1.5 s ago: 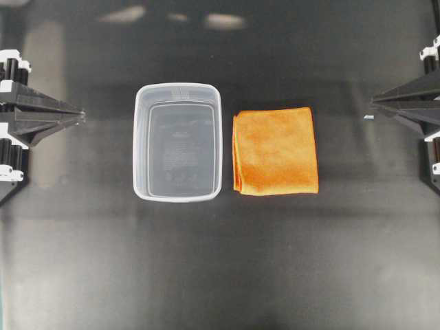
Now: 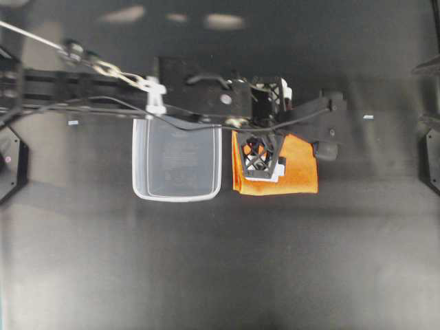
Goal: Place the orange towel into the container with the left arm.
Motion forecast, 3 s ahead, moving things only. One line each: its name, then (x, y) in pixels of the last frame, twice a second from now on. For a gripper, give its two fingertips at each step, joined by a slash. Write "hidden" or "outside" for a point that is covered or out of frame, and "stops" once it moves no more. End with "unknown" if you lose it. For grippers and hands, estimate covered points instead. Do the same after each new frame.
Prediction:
orange towel: (276, 151) (275, 145) (274, 139) (257, 136) (184, 147) (180, 146) (181, 147)
left gripper: (288, 109)/(282, 163) (277, 109)/(273, 147) (267, 110)/(264, 132) (242, 113)/(241, 121) (172, 125)/(171, 133) (169, 121)/(166, 140) (175, 100)/(168, 163)

